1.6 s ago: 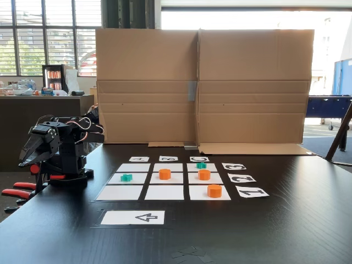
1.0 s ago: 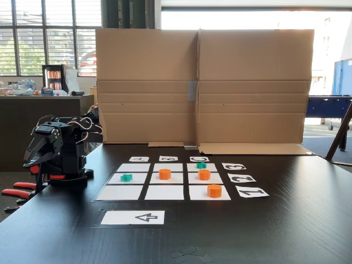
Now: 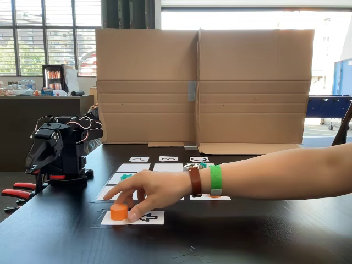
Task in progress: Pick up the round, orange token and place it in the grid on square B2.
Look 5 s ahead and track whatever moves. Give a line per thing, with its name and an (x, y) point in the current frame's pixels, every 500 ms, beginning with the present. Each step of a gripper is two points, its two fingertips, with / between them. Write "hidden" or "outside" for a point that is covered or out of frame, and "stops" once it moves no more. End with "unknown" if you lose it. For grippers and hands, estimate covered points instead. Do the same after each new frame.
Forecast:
round orange token: (119, 212) (119, 212) (119, 213) (119, 213) (119, 213) (119, 213) (119, 213) (119, 213) (118, 213) (116, 205) (113, 179)
black robot gripper: (29, 171)/(27, 167) (40, 146)/(41, 142) (51, 120)/(54, 117) (66, 124)/(77, 117) (87, 171)/(114, 155) (101, 197)/(136, 187) (108, 207)/(144, 201) (110, 213)/(139, 213) (111, 214)/(127, 221) (110, 205)/(124, 211) (105, 181)/(120, 184)

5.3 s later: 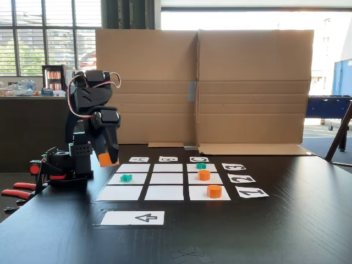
round orange token: (108, 160) (102, 125) (157, 123) (162, 147) (162, 169) (165, 173) stops
black robot gripper: (101, 162)/(114, 163) (94, 130)/(107, 124) (152, 130)/(166, 122) (156, 151)/(171, 147) (155, 173)/(169, 173) (156, 176)/(183, 173) (156, 175)/(190, 166) (138, 157)/(167, 145) (99, 124)/(108, 118) (30, 135)/(32, 129) (17, 163)/(19, 158)

